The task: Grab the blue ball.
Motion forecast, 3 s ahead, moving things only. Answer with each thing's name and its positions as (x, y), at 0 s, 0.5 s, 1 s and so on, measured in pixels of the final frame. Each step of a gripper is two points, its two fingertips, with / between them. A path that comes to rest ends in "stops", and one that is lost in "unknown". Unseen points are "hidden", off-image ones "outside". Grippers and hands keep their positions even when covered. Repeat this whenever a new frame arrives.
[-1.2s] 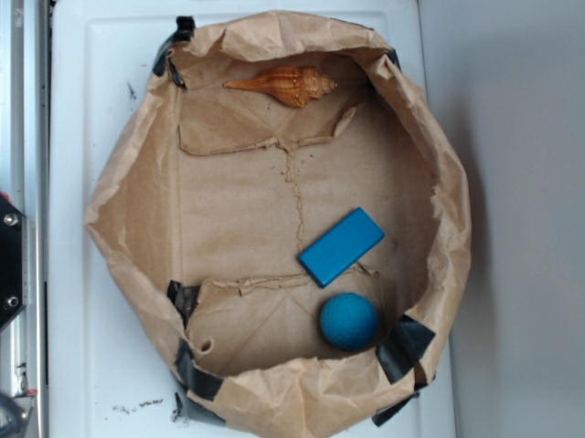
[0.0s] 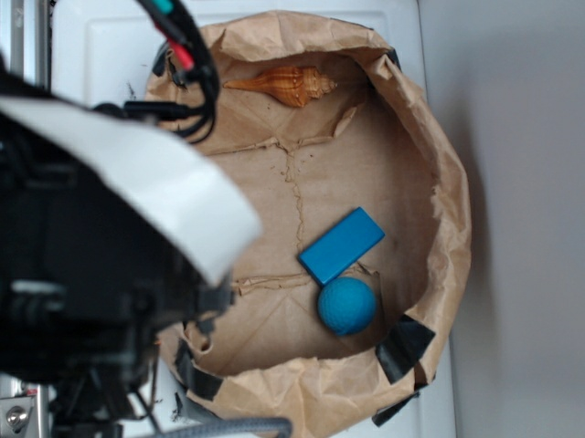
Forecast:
blue rectangular block: (341, 247) (341, 247) (341, 247) (339, 246) (336, 244) (334, 241) (332, 240)
black robot gripper: (119, 342)/(201, 283) (183, 292)/(270, 223) (247, 242)/(338, 163) (272, 244)/(363, 165) (272, 282)/(359, 210) (272, 320)/(355, 254) (272, 342)/(352, 281)

